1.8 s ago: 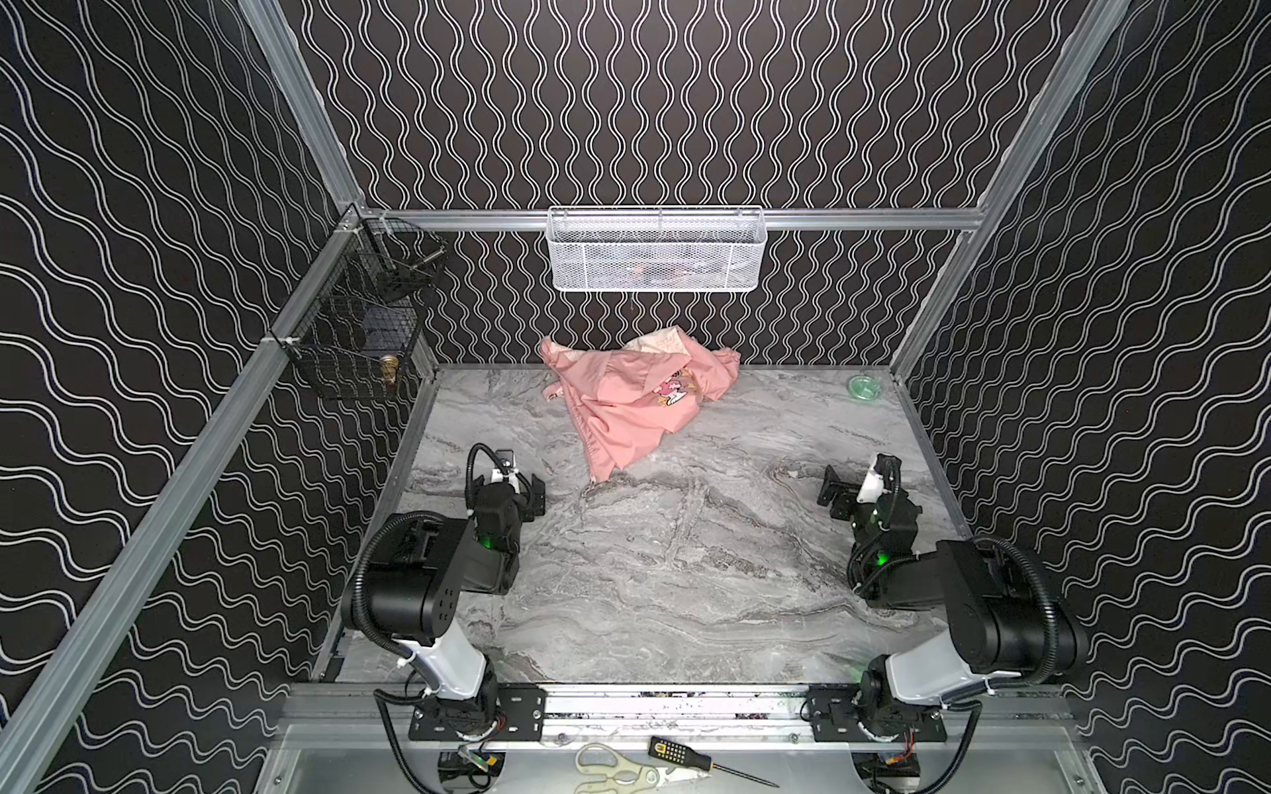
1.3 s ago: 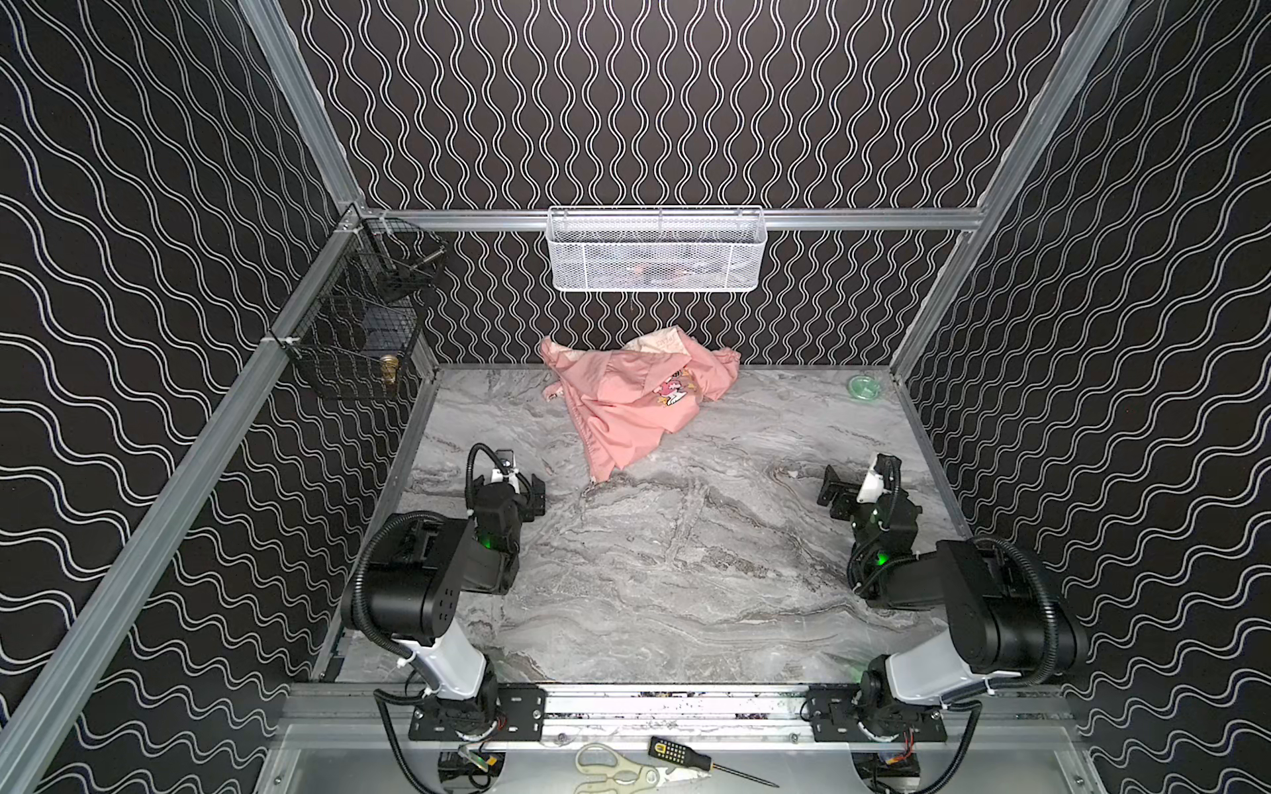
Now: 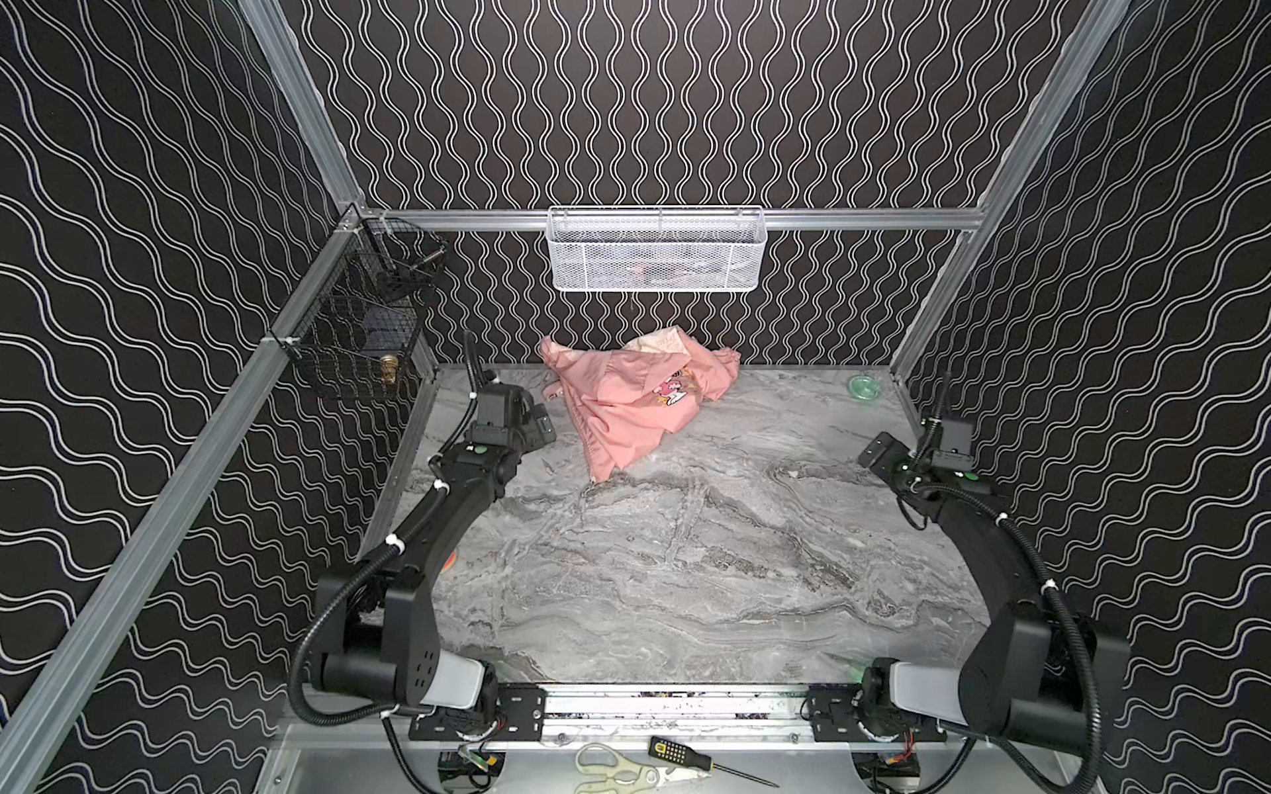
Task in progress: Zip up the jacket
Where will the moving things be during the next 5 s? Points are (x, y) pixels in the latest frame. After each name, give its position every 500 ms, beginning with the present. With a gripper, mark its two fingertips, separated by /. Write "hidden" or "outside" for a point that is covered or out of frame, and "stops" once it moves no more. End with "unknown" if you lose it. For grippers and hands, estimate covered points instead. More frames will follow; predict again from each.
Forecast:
pink jacket: (635, 397) (635, 397) (639, 398) (658, 408) (705, 473) (709, 490) (705, 490) (702, 490) (696, 486) (681, 465) (666, 445)
robot's left gripper: (494, 435)/(540, 418) (553, 463)/(580, 444) (603, 462)/(614, 454) (651, 458)/(652, 458) (704, 498)/(732, 501) (695, 455)/(729, 465) (713, 493)/(744, 513) (732, 480)/(739, 485) (697, 396)/(697, 396) (628, 344)/(628, 344) (614, 301)/(615, 301)
robot's right gripper: (864, 451)/(906, 482) (839, 450)/(863, 479) (827, 452)/(848, 480) (807, 448)/(821, 465) (800, 458)/(822, 482) (784, 486)/(810, 511) (781, 508)/(811, 535) (773, 519)/(798, 540) (746, 525)/(780, 546) (733, 550)/(776, 556) (737, 536)/(746, 537)

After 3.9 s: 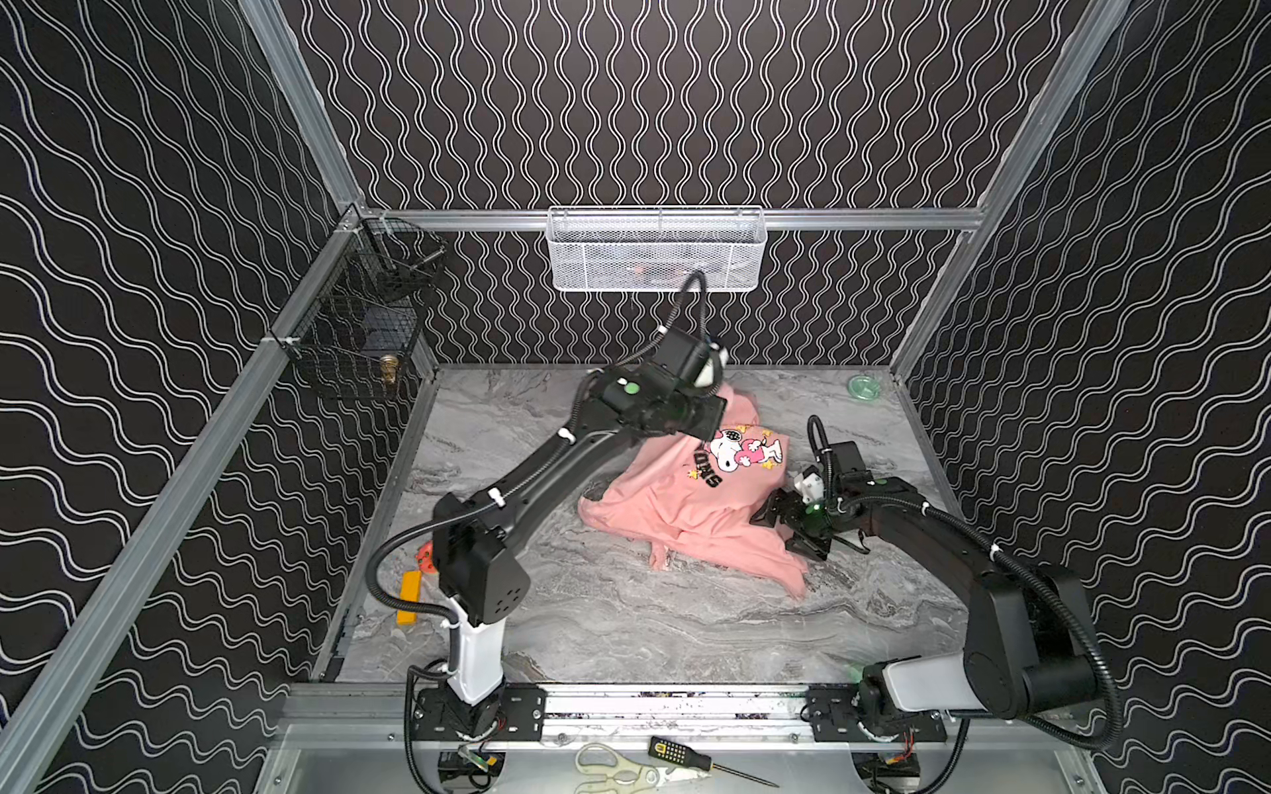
pink jacket: (699, 490) (684, 470) (669, 449) (639, 427) (654, 432) (661, 451) (663, 463) stops
robot's left gripper: (713, 416)/(714, 416) (633, 350)/(634, 350) (616, 311)/(617, 311) (591, 261)/(591, 260) (562, 226)/(563, 225) (569, 288)/(570, 287) (556, 304)/(557, 304) (557, 321)/(558, 321) (534, 359)/(564, 335) (548, 475)/(571, 451) (575, 493)/(594, 470)
robot's right gripper: (751, 522)/(783, 544) (736, 543)/(779, 552) (740, 550)/(759, 551) (728, 476)/(728, 476) (796, 421)/(797, 421) (782, 455)/(783, 455) (754, 441)/(782, 455) (727, 491)/(757, 499) (723, 478)/(755, 486) (738, 498)/(775, 505) (781, 440)/(785, 441)

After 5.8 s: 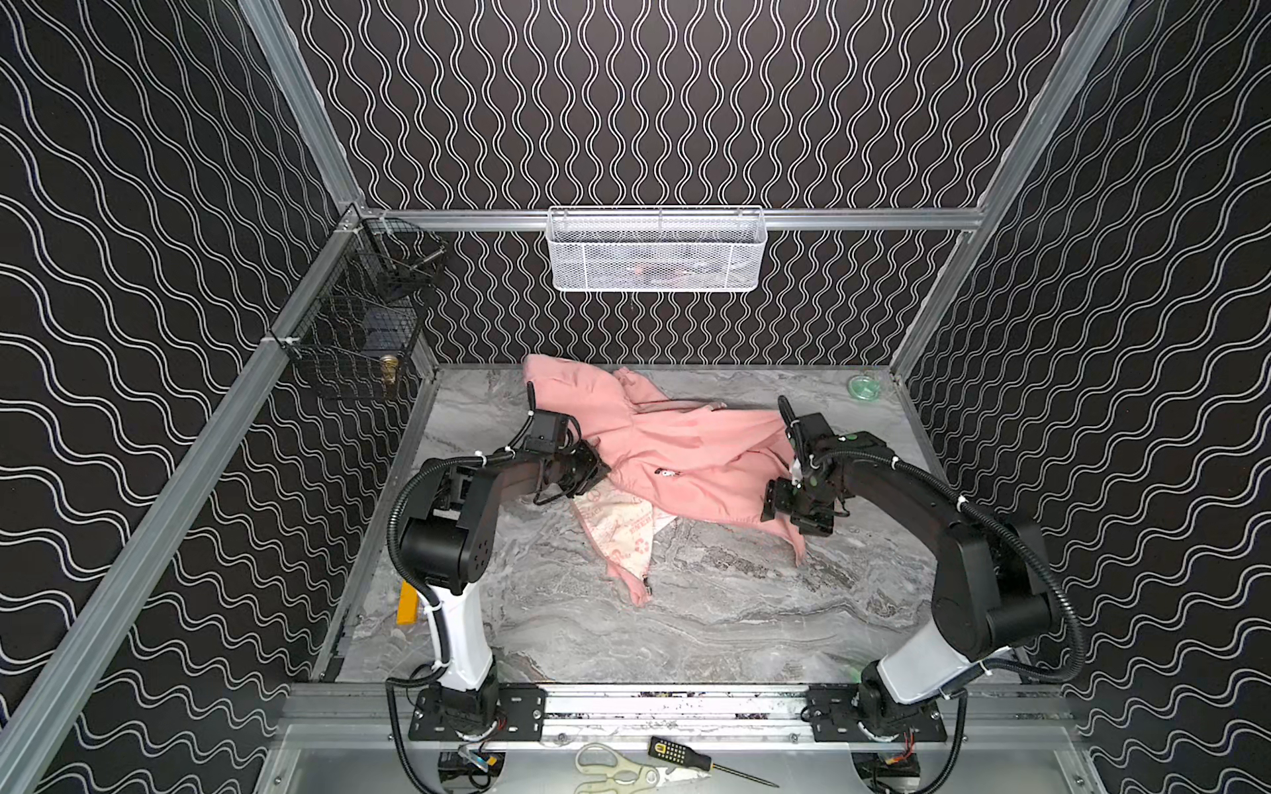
pink jacket: (669, 464) (673, 464) (668, 464) (665, 460) (658, 454) (653, 445) (655, 447) (653, 470) (646, 478) stops
robot's left gripper: (606, 473)/(610, 468) (618, 414)/(618, 414) (622, 381)/(622, 381) (604, 362)/(604, 362) (600, 364)/(601, 364) (593, 338)/(593, 337) (588, 312)/(588, 312) (595, 359)/(596, 359) (594, 358)/(594, 358) (546, 364)/(555, 346) (539, 465)/(557, 445)
robot's right gripper: (764, 518)/(799, 529) (772, 529)/(782, 532) (770, 519)/(801, 531) (755, 525)/(778, 535) (742, 521)/(749, 524) (772, 480)/(772, 481) (792, 444)/(792, 444) (754, 500)/(754, 500) (693, 529)/(696, 529) (704, 483)/(730, 491) (698, 455)/(726, 467)

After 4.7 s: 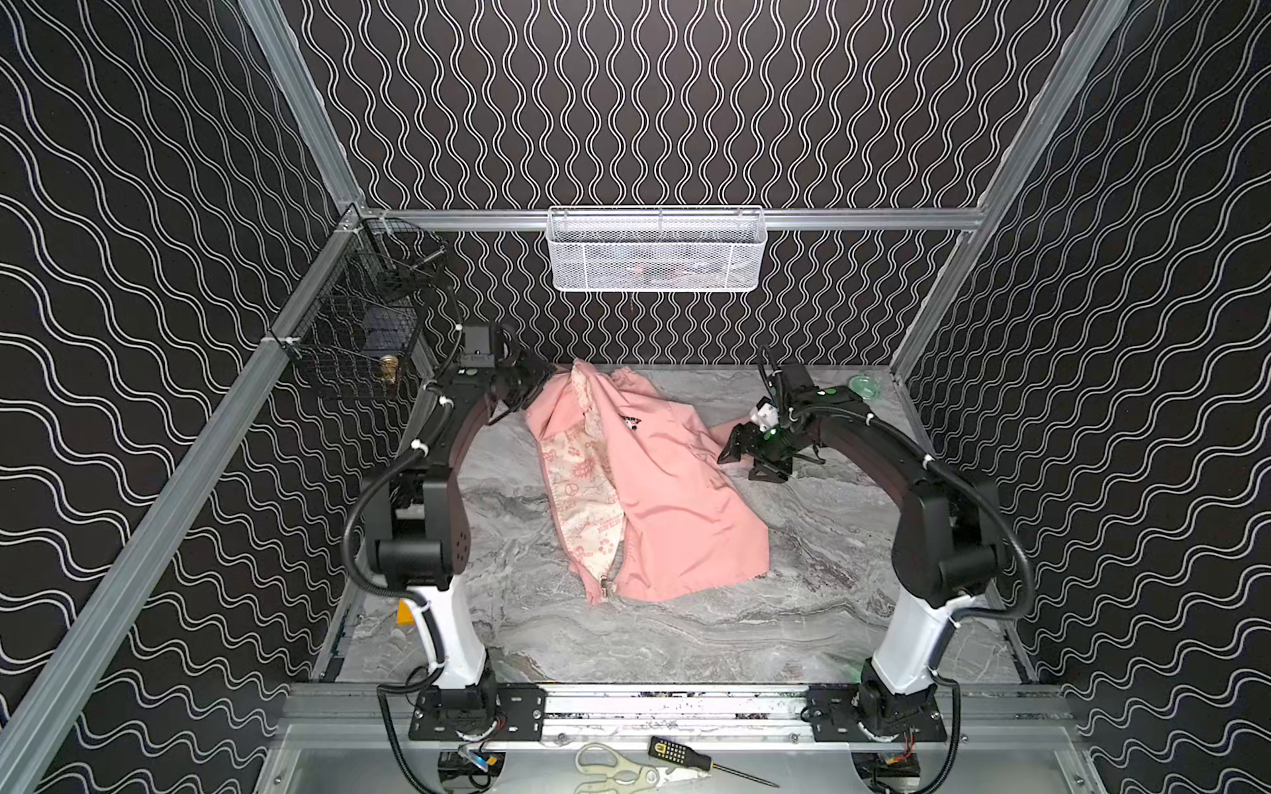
pink jacket: (643, 484) (643, 484) (649, 484) (701, 484) (711, 484) (711, 484) (713, 476) stops
robot's left gripper: (542, 385)/(555, 367) (545, 496)/(561, 477) (556, 507)/(565, 496) (558, 513)/(569, 501) (558, 481)/(574, 463) (574, 438)/(583, 425) (586, 352)/(586, 351) (566, 354)/(567, 336) (539, 401)/(547, 382) (532, 452)/(540, 432) (559, 462)/(566, 441)
robot's right gripper: (719, 462)/(747, 475) (693, 467)/(717, 477) (726, 466)/(726, 466) (784, 445)/(784, 445) (758, 442)/(785, 454) (711, 484)/(740, 488) (701, 485)/(730, 489) (665, 511)/(697, 509) (641, 574)/(664, 562) (649, 571)/(653, 569) (652, 534)/(653, 533)

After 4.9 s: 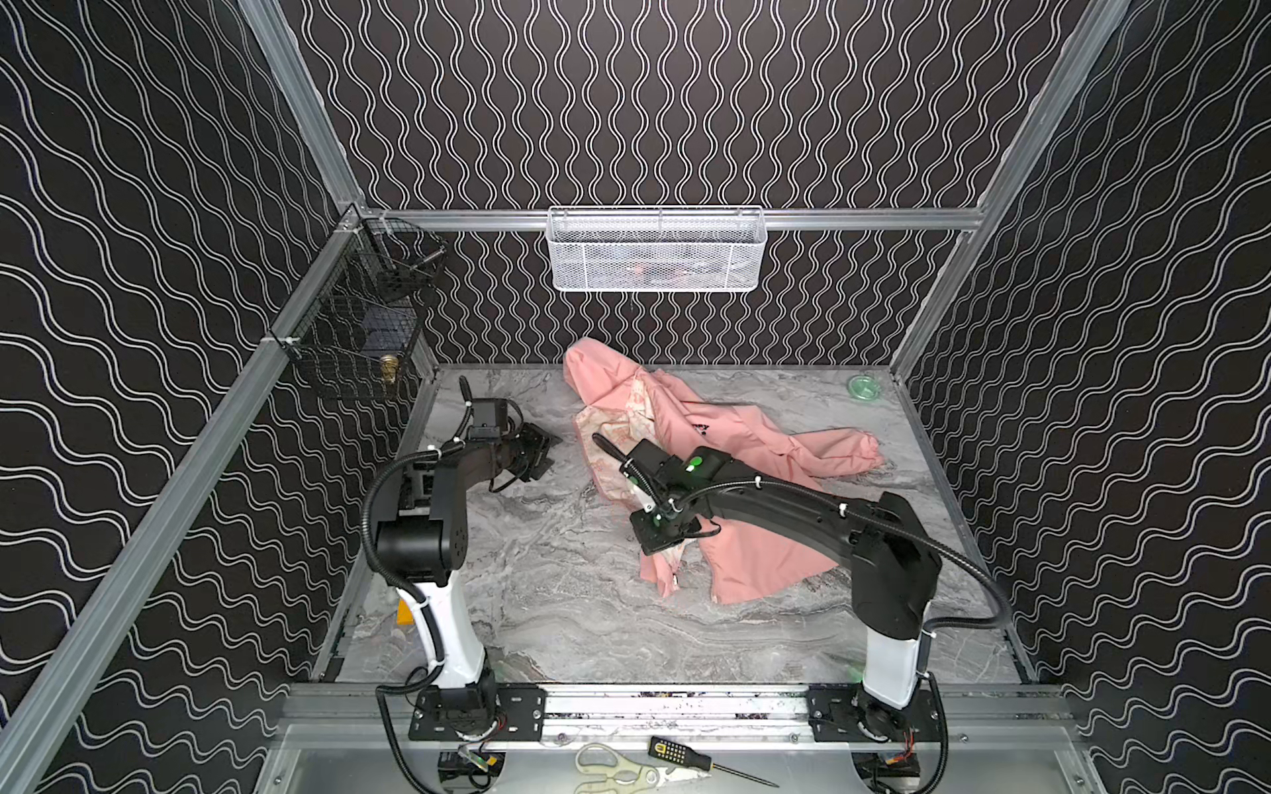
pink jacket: (715, 472) (717, 472) (715, 472) (683, 468) (670, 473) (669, 480) (671, 484) (673, 486) (672, 485) (684, 472) (699, 462)
robot's left gripper: (553, 459)/(560, 439) (576, 446)/(581, 427) (572, 417)/(573, 416) (546, 351)/(546, 350) (552, 352)/(552, 351) (601, 385)/(601, 384) (608, 374)/(621, 359) (578, 434)/(596, 419) (586, 464)/(597, 452) (582, 434)/(582, 434) (585, 421)/(594, 414)
robot's right gripper: (650, 543)/(650, 543) (663, 526)/(664, 526) (668, 515)/(668, 515) (650, 504)/(650, 504) (651, 501)/(651, 501) (677, 526)/(677, 526) (685, 534)/(706, 538) (710, 442)/(743, 447) (700, 445)/(726, 448) (758, 441)/(758, 441) (791, 423)/(794, 425)

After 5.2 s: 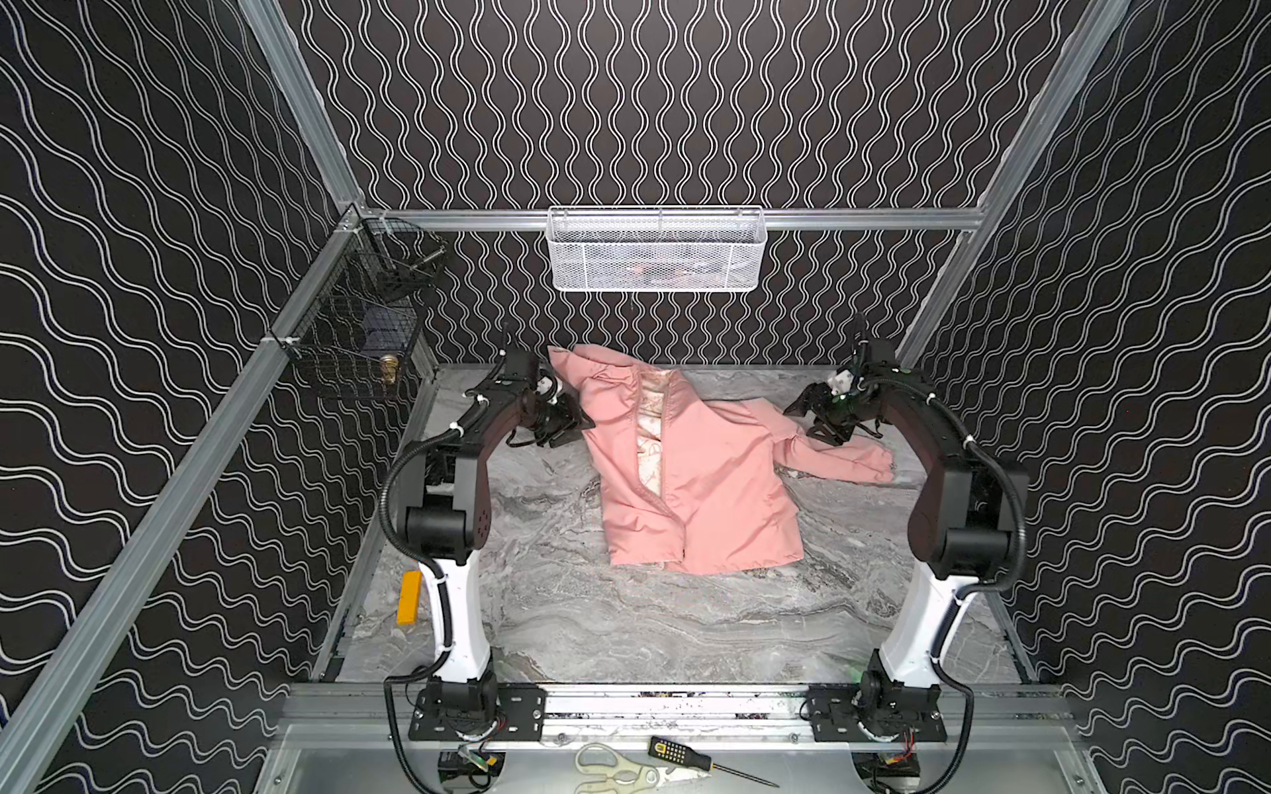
robot's left gripper: (580, 434)/(594, 424) (615, 500)/(634, 489) (629, 557)/(635, 556) (607, 577)/(608, 577) (580, 557)/(589, 553) (611, 530)/(622, 525) (626, 545)/(634, 540) (612, 540)/(619, 536) (604, 494)/(618, 488) (596, 444)/(615, 442) (608, 446)/(628, 441)
robot's right gripper: (785, 413)/(806, 431) (746, 475)/(774, 488) (751, 503)/(774, 511) (761, 500)/(782, 510) (771, 485)/(799, 497) (752, 539)/(779, 550) (759, 547)/(787, 559) (771, 541)/(798, 554) (780, 484)/(814, 500) (807, 425)/(852, 442) (790, 443)/(830, 461)

